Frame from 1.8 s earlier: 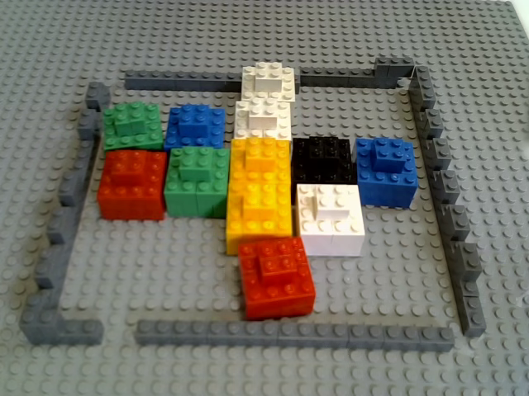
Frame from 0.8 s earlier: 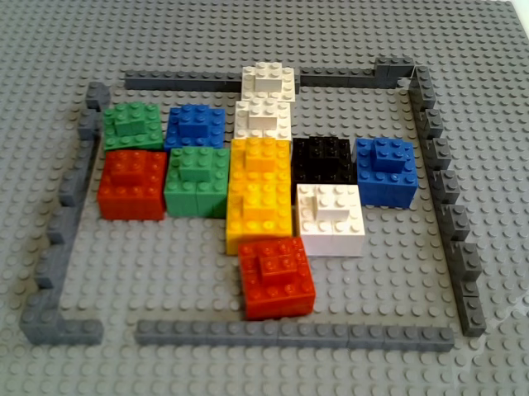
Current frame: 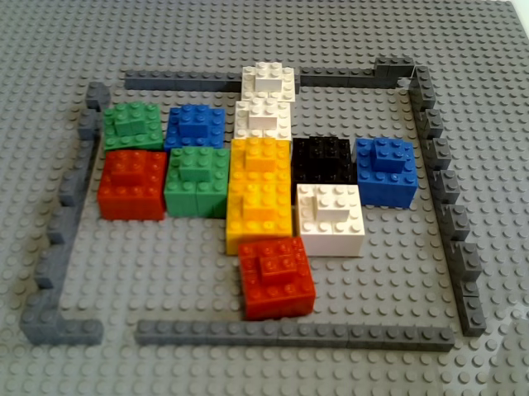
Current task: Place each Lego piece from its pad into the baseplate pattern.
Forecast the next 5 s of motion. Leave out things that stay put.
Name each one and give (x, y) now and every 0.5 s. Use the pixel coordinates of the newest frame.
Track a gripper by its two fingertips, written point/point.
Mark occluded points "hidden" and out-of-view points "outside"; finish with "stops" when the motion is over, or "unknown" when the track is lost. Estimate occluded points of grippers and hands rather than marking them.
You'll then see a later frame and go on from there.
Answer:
black Lego block: hidden hidden hidden hidden hidden hidden (489, 221) (412, 224) (403, 222) (393, 219) (391, 222)
right white gripper: outside outside outside outside outside outside (480, 206)/(527, 206) (398, 205)/(444, 207) (387, 203)/(432, 205) (376, 201)/(421, 204) (362, 186)/(425, 186)

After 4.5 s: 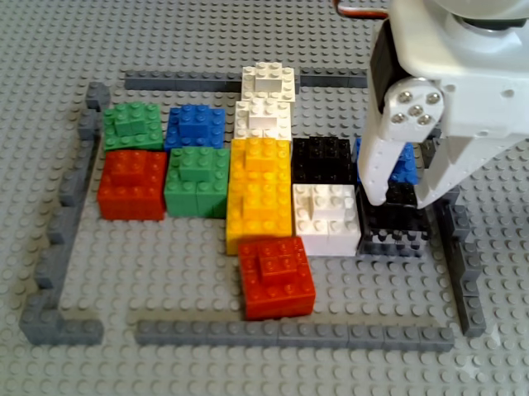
yellow Lego block: hidden hidden hidden hidden hidden hidden hidden hidden (16, 139) (62, 82) (107, 26)
right white gripper: (376, 201)/(421, 204) (362, 186)/(425, 186) (354, 177)/(427, 175) outside outside outside outside outside outside outside outside

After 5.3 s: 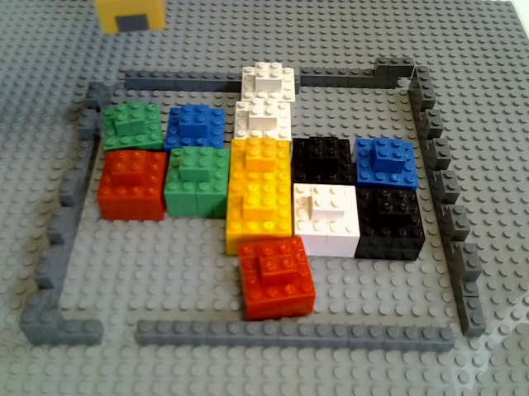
yellow Lego block: (130, 7) (136, 50) (134, 67) (134, 74) (134, 80) (134, 86) stops
left blue gripper: outside (115, 28)/(153, 32) (113, 45)/(152, 50) (113, 51)/(152, 57) (113, 57)/(151, 63) (113, 63)/(152, 69) (112, 70)/(157, 76) (111, 76)/(161, 82) outside outside outside

